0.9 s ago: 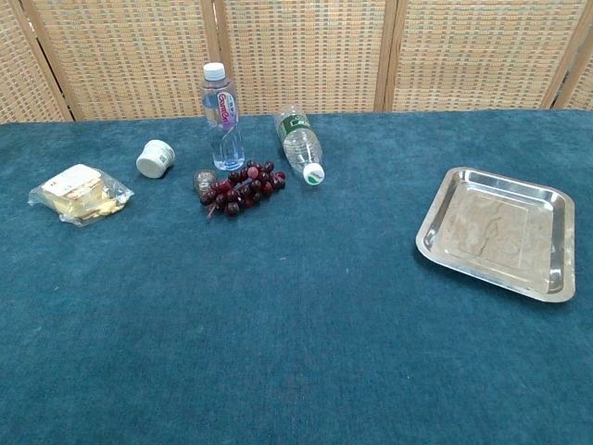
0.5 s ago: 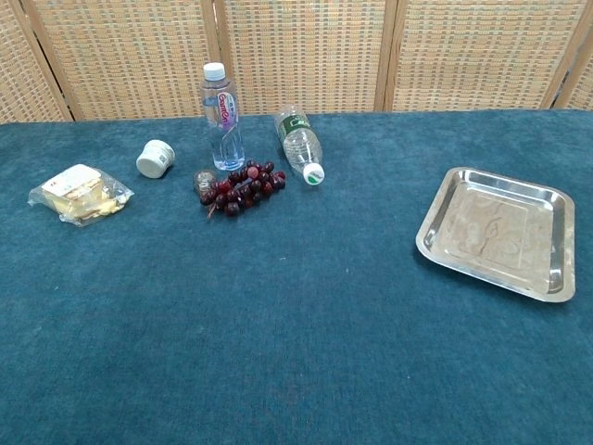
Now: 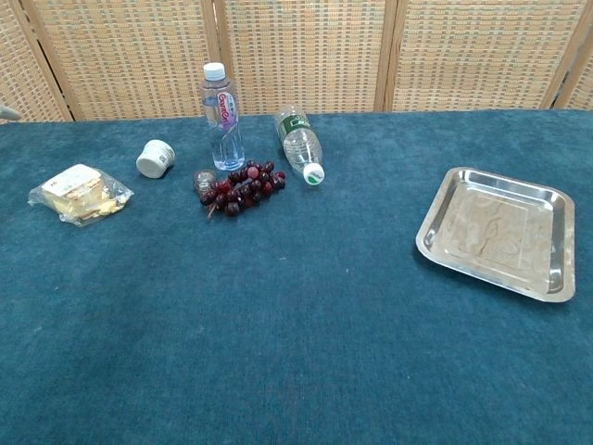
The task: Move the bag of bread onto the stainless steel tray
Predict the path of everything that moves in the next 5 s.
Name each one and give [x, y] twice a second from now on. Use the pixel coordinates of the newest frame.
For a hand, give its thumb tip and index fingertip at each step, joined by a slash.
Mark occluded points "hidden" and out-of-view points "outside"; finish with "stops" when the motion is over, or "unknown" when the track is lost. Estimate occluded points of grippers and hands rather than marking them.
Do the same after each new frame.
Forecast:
clear bag of bread: [81, 195] [82, 195] [129, 186] [242, 217] [310, 262] [314, 277] [314, 277] [314, 277] [332, 261] [452, 160] [486, 197]
left robot hand: [0, 172]/[20, 116] [57, 205]/[120, 152] [96, 198]/[153, 157] [202, 228]/[271, 190] [219, 205]/[292, 129] outside outside outside outside outside outside
right robot hand: outside outside outside outside outside [555, 240]/[445, 127] [430, 263]/[299, 214] [367, 280]/[246, 278] [365, 274]/[285, 269] [483, 177]/[410, 159] [515, 175]/[425, 131]

